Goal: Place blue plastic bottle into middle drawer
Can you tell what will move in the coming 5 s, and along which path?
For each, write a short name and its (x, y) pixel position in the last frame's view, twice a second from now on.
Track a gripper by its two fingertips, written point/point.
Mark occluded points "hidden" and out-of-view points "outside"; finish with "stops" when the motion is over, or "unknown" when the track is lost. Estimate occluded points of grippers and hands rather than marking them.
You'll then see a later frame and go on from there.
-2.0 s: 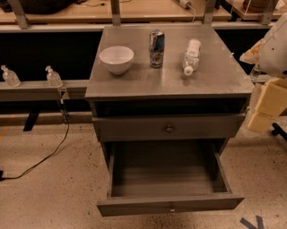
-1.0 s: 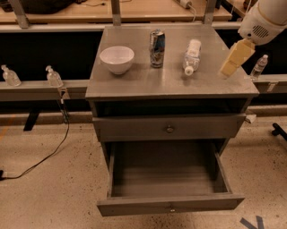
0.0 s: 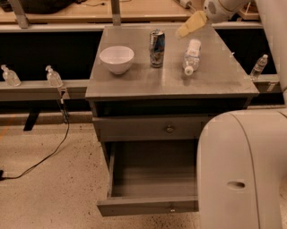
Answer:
clear plastic bottle with blue-white label: (192, 56) (192, 56) (192, 56) (192, 56) (192, 56) (192, 56) (191, 56) (194, 56) (200, 55) (200, 49) (198, 42)
robot gripper with yellow fingers: (178, 37)/(219, 17) (175, 30)/(224, 18) (175, 29)/(225, 20) (177, 31)/(225, 26) (181, 37)/(226, 39) (178, 44)/(222, 51) (177, 46)/(221, 55) (181, 48)/(213, 55) (190, 50)/(209, 55) (188, 42)/(207, 47) (185, 34)/(203, 39)

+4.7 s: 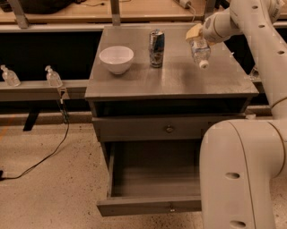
clear plastic bottle with blue-white label: (200, 47) (198, 40) (198, 39) (195, 40) (202, 44) (214, 54) (224, 70) (223, 75) (205, 89) (202, 88) (199, 90)
robot gripper with yellow fingers: (187, 39)/(206, 44) (184, 31)/(202, 36) (184, 30)/(202, 34) (180, 32)/(197, 33) (184, 35)/(196, 31) (191, 45)/(200, 36) (198, 67)/(206, 54) (199, 71)/(207, 59) (186, 86)/(191, 73) (183, 86)/(188, 73) (179, 90)/(184, 75)

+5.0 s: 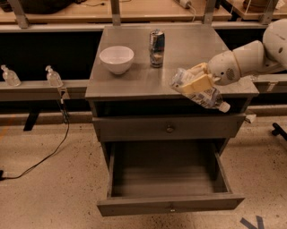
clear plastic bottle with blue-white label: (199, 90) (194, 110) (187, 129) (185, 134) (178, 150) (167, 170) (166, 169) (166, 165) (167, 169) (167, 172) (166, 173)
robot gripper with yellow fingers: (179, 90)/(184, 75) (174, 115)/(174, 94) (170, 138)/(167, 114) (168, 143)/(164, 119) (162, 159)/(158, 135) (151, 179)/(148, 156) (150, 178)/(148, 155) (151, 173)/(150, 152) (153, 174)/(154, 155) (154, 176)/(157, 158) (153, 178)/(156, 159)

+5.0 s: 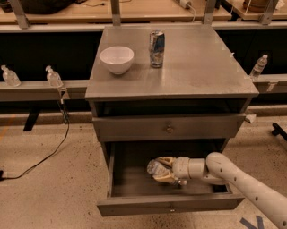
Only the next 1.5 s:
clear plastic bottle with blue-white label: (166, 173) (159, 175) (155, 176) (155, 176)
robot gripper with yellow fingers: (153, 178)/(156, 159) (154, 186)/(158, 155) (156, 192)/(161, 149) (156, 193)/(161, 149)

